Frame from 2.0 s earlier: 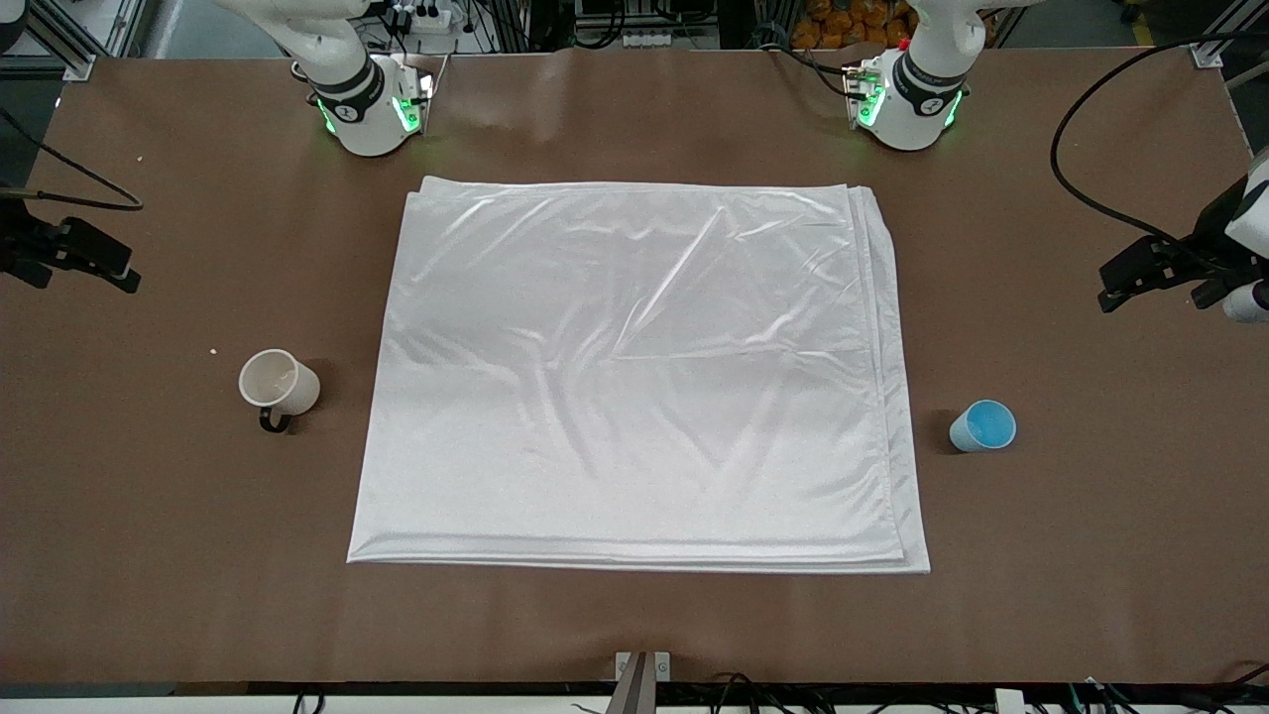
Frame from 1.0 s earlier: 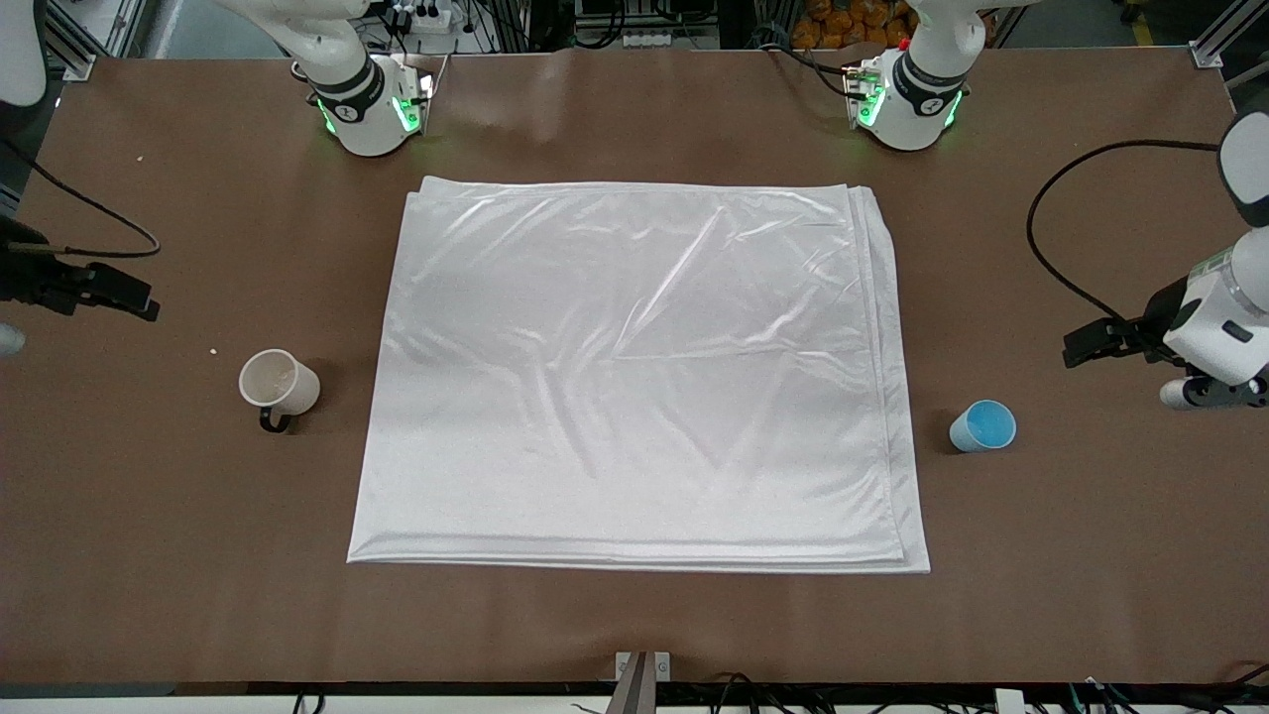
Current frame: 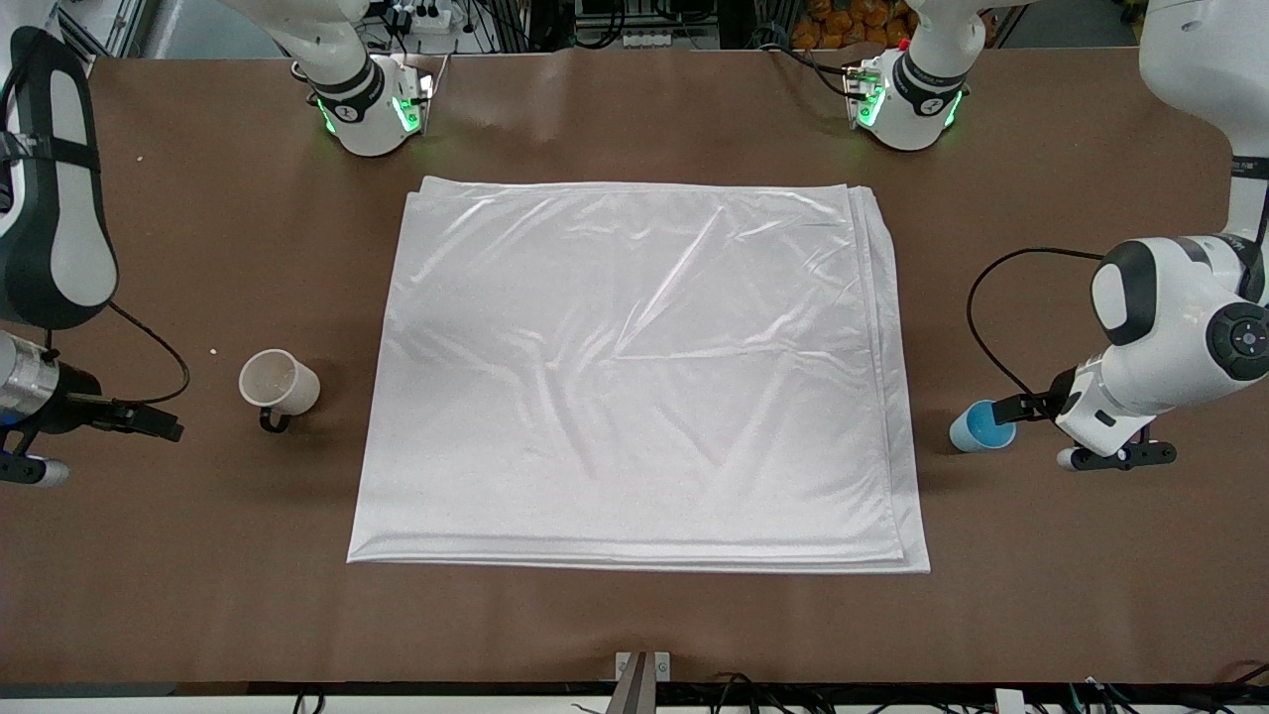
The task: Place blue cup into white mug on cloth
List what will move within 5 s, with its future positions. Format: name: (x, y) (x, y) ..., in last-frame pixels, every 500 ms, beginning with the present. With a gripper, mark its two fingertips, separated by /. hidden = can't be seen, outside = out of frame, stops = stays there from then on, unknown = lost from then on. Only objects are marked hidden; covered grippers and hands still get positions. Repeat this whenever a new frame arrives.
white mug with black handle: (280, 385) (280, 385) (280, 385) (280, 385) (280, 385) (278, 387) (285, 395) (348, 386) (431, 376) (513, 373) (575, 373)
blue cup: (981, 426) (981, 426) (982, 427) (982, 429) (983, 431) (984, 434) (989, 440) (987, 440) (948, 420) (882, 396) (826, 380)
robot's left gripper: (999, 420)/(1056, 414) (991, 426)/(1046, 419) (979, 428)/(1032, 422) (985, 433)/(1014, 429) (995, 436)/(997, 436) (996, 436)/(998, 436) (1000, 443)/(1002, 443) (1007, 451)/(1010, 450) (964, 428)/(967, 429) (902, 407)/(905, 407) (830, 382)/(832, 383)
robot's right gripper: (114, 423)/(176, 433) (170, 448)/(226, 456) (227, 450)/(279, 457) (248, 433)/(298, 439) (276, 424)/(305, 427) (283, 425)/(293, 425) (281, 442)/(292, 442) (344, 429)/(354, 432) (421, 413)/(431, 418) (494, 410)/(502, 418) (559, 409)/(565, 418)

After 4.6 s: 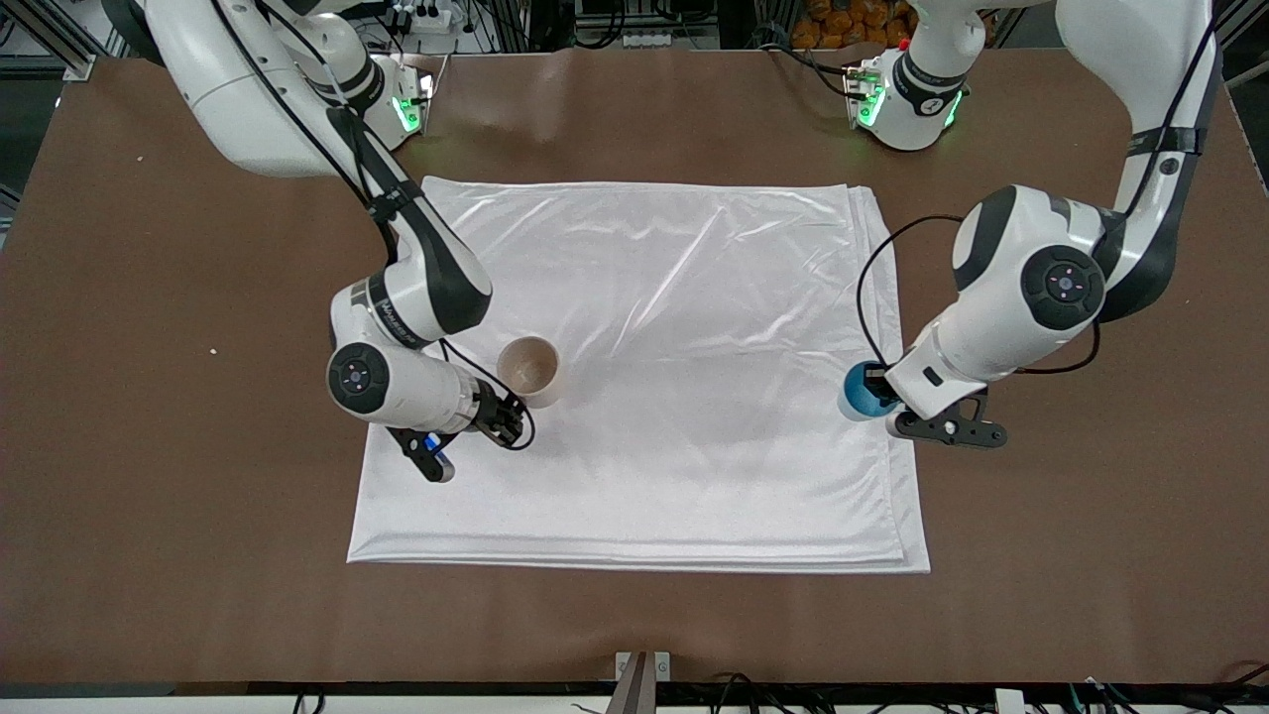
white mug with black handle: (529, 373) (586, 373) (621, 375) stops
blue cup: (869, 391) (815, 377) (765, 367) (710, 357) (653, 351) (630, 361) (621, 369) stops
robot's left gripper: (883, 401)/(886, 401) (816, 378)/(819, 378) (775, 374)/(778, 374) (733, 366)/(736, 366) (667, 356)/(669, 356) (641, 362)/(643, 362) (633, 368)/(636, 368) (616, 369)/(648, 369) (634, 366)/(696, 363) (817, 332)/(893, 318) (941, 302)/(1023, 291)
robot's right gripper: (509, 410)/(516, 418) (572, 406)/(578, 415) (590, 402)/(600, 418) (553, 402)/(580, 446) (371, 409)/(418, 437) (298, 428)/(352, 446) (256, 443)/(315, 458) (230, 403)/(291, 416) (202, 328)/(266, 338) (170, 287)/(237, 299) (115, 239)/(191, 250)

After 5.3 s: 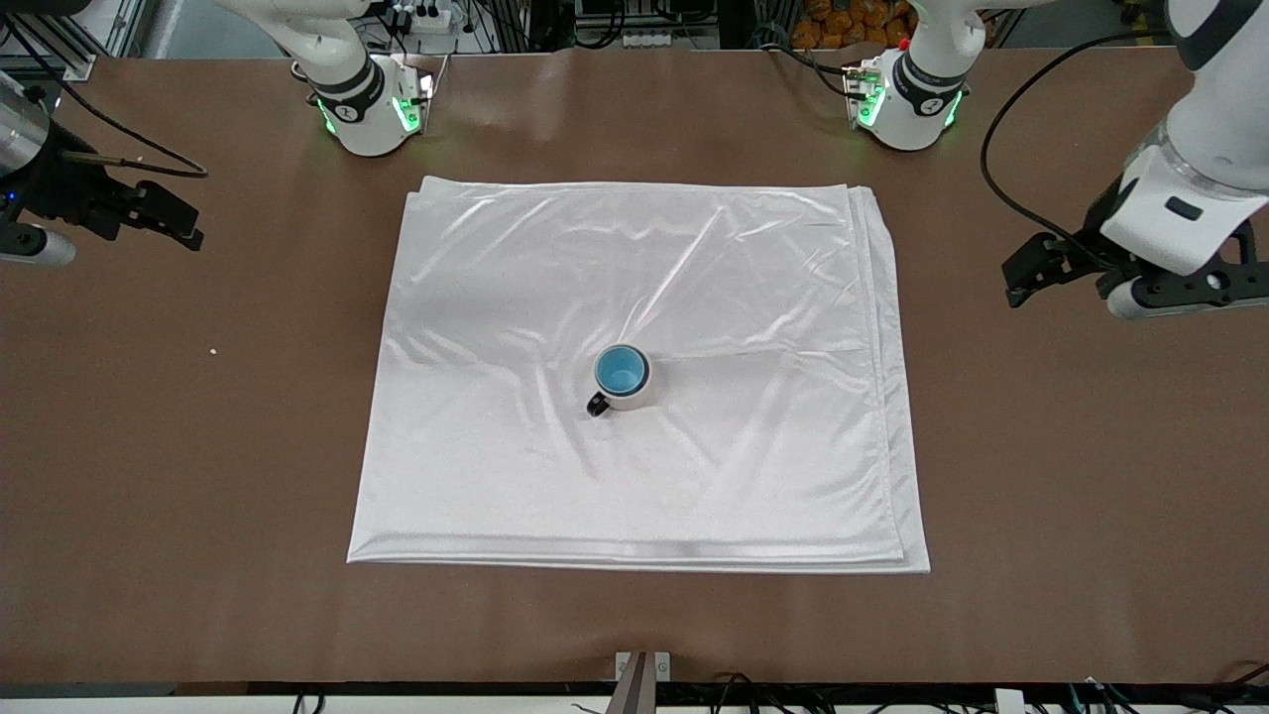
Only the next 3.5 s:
robot's left gripper: (1013, 301)/(1096, 293) (1029, 295)/(1109, 284) (1066, 289)/(1148, 280) (1066, 288)/(1148, 279) (1069, 279)/(1152, 269) (1073, 264)/(1161, 261) stops
robot's right gripper: (121, 233)/(197, 243) (111, 245)/(190, 249) (108, 261)/(187, 265) (92, 265)/(172, 264) stops

